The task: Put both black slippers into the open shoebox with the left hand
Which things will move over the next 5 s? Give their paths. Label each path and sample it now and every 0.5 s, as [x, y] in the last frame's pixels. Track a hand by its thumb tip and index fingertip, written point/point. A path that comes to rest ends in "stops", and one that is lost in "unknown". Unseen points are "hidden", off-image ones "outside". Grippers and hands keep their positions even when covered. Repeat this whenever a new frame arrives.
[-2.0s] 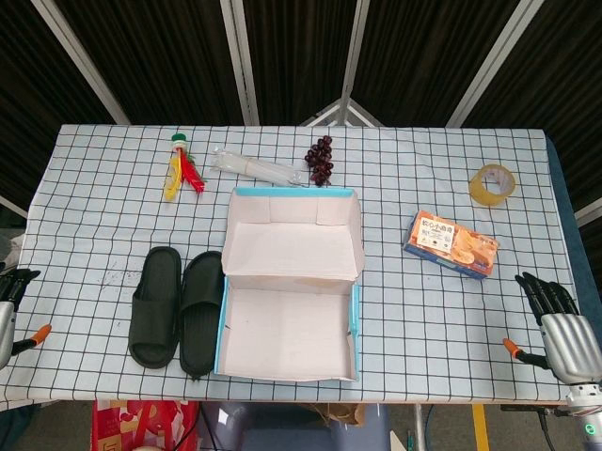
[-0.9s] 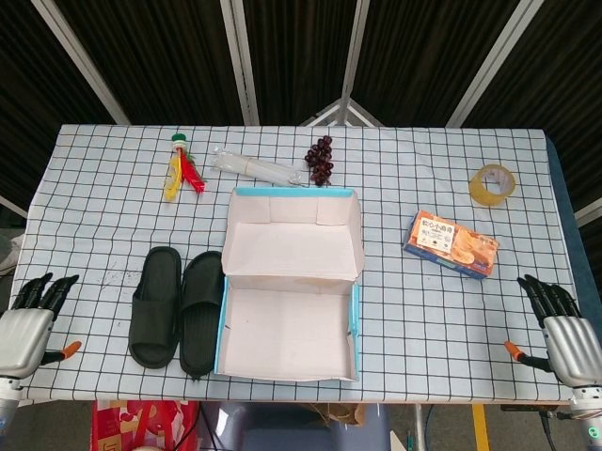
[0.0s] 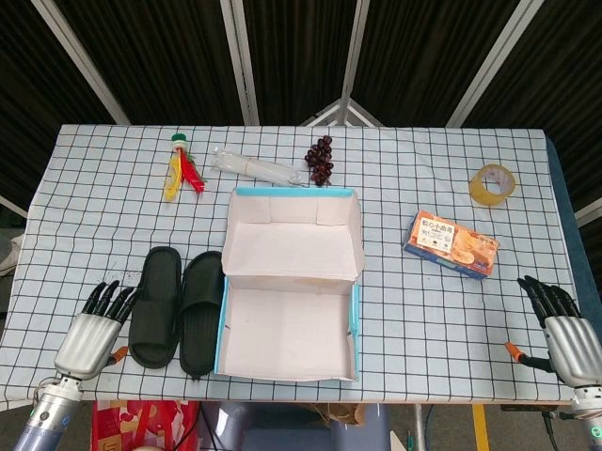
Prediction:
black slipper: [155, 308] [155, 308] [155, 309] [154, 309] [155, 306] [155, 303] [154, 303] [151, 305] [144, 299] [124, 278] [154, 238]
left robot hand: [126, 349]/[141, 290] [140, 351]/[155, 299] [145, 350]/[159, 298] [141, 346]/[153, 294] [138, 342]/[149, 289] [139, 340]/[151, 286] [140, 341]/[152, 286] [139, 340]/[150, 284] [135, 334]/[137, 289] [119, 318]/[116, 279] [140, 284]/[145, 255]

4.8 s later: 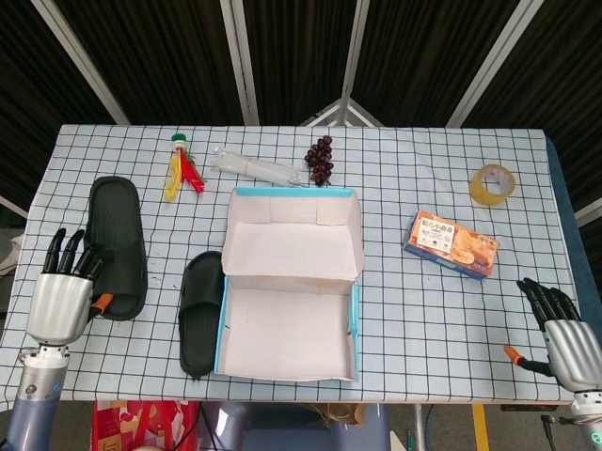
black slipper: [116, 249] [212, 222] [271, 272] [278, 292] [279, 296] [284, 294] [293, 296] [292, 285] [293, 289] [291, 291] [281, 293]
left robot hand: [110, 295]/[104, 257] [184, 268]/[206, 251] [221, 298]/[257, 305] [230, 308]/[264, 320] [234, 306]/[265, 319] [240, 300]/[270, 316] [249, 300]/[277, 318] [247, 290]/[276, 306] [247, 296]/[275, 312] [246, 300]/[273, 314] [238, 306]/[266, 318]

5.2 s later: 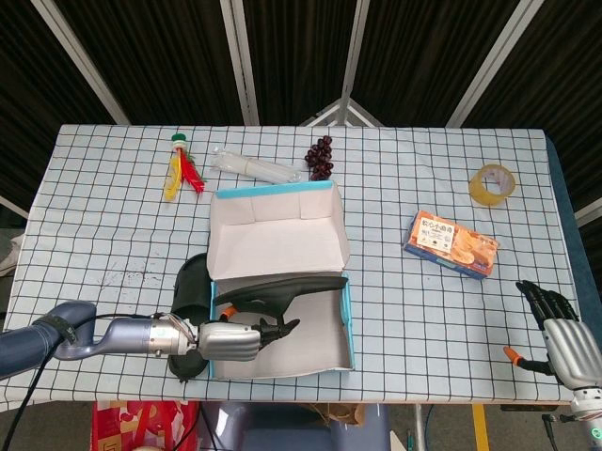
black slipper: [277, 294] [275, 291] [273, 292] [266, 292] [272, 288] [284, 285] [282, 287] [280, 281] [280, 280] [280, 280] [273, 281]
open blue shoebox: [279, 281] [277, 282] [276, 280] [270, 279] [274, 274] [283, 271] [280, 272] [277, 267] [277, 267] [277, 267] [271, 267]
left robot hand: [234, 308]/[262, 319] [232, 307]/[261, 318] [234, 308]/[264, 317] [226, 309]/[261, 315] [233, 308]/[268, 312] [246, 307]/[281, 310] [245, 306]/[280, 310] [245, 301]/[280, 306] [245, 300]/[293, 308] [243, 290]/[311, 292] [235, 284]/[303, 290]

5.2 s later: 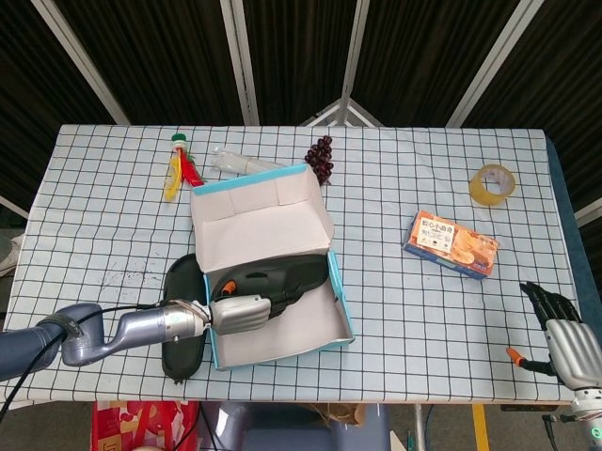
black slipper: [270, 281] [278, 281] [284, 282] stops
open blue shoebox: [269, 267] [275, 266] [282, 266] [282, 266] [282, 266] [282, 266] [282, 266] [282, 266] [282, 266] [285, 264] [289, 262]
left robot hand: [232, 282]/[300, 289] [243, 286]/[312, 293] [248, 289]/[316, 295] [246, 297]/[311, 306] [242, 298]/[308, 302] [223, 292]/[273, 288] [189, 300]/[227, 291] [191, 297]/[224, 283] [194, 290]/[223, 274] [203, 282]/[229, 261] [213, 274]/[237, 247]

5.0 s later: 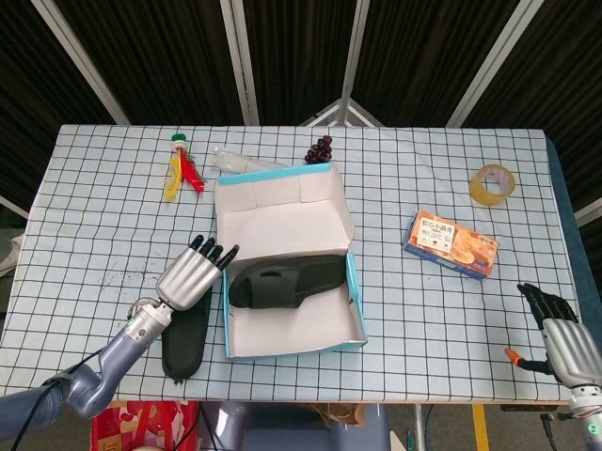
left robot hand: [213, 274]/[237, 247] [219, 272]/[244, 245] [221, 274]/[248, 245] [200, 289]/[223, 246] [167, 310]/[182, 248] [161, 313]/[179, 251] [173, 312]/[194, 254] [184, 313]/[205, 257] [186, 310]/[208, 259] [185, 311]/[205, 265] [184, 308]/[202, 266]

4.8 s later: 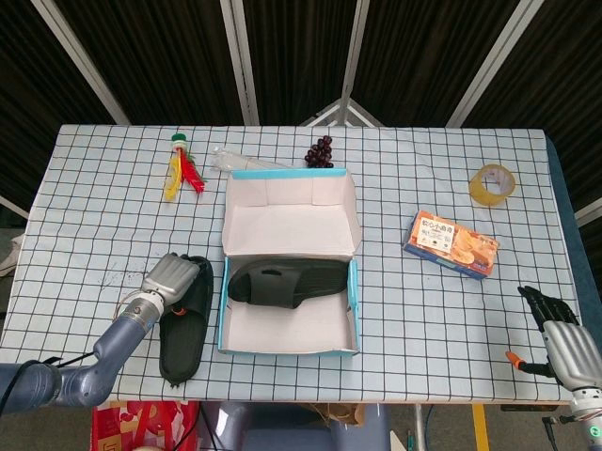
black slipper: [185, 319] [182, 312] [163, 285] [147, 250] [231, 265] [274, 286] [291, 292] [302, 301] [292, 308] [298, 306] [298, 310]
left robot hand: [184, 311]/[203, 268] [183, 305]/[200, 262] [166, 286]/[186, 246] [155, 266]/[183, 233] [215, 285]/[266, 264] [258, 305]/[314, 287] [278, 307]/[334, 290] [289, 318]/[345, 303] [283, 323]/[339, 309] [291, 319]/[344, 306] [291, 323]/[344, 310]

